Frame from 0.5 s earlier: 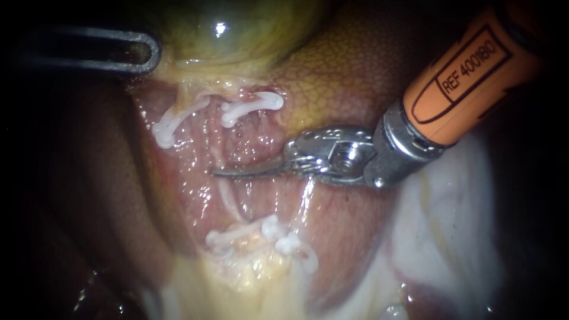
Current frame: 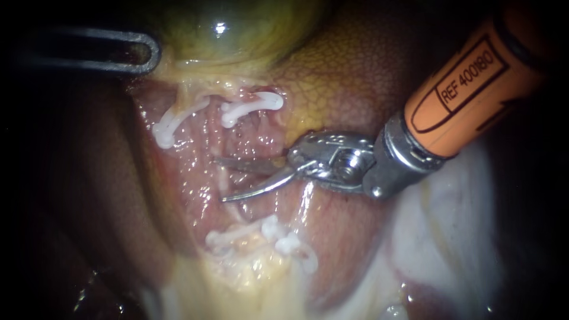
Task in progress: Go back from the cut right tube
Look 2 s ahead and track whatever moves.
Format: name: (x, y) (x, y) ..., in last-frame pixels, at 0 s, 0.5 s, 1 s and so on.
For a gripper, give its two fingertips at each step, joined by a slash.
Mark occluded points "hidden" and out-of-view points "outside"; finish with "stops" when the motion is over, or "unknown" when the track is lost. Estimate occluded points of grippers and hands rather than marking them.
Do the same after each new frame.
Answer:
yellow-green gallbladder: (227, 37) (227, 37) (227, 37) (233, 44) (242, 52)
left gripper (fenestrated forceps): (160, 52)/(157, 56) (159, 52)/(156, 56) (159, 52)/(156, 56) (184, 65)/(181, 69) (216, 82)/(212, 86)
right gripper (curved scissors): (214, 160)/(221, 200) (244, 168)/(248, 220) (317, 161)/(318, 220) (339, 158)/(339, 219) (349, 157)/(348, 218)

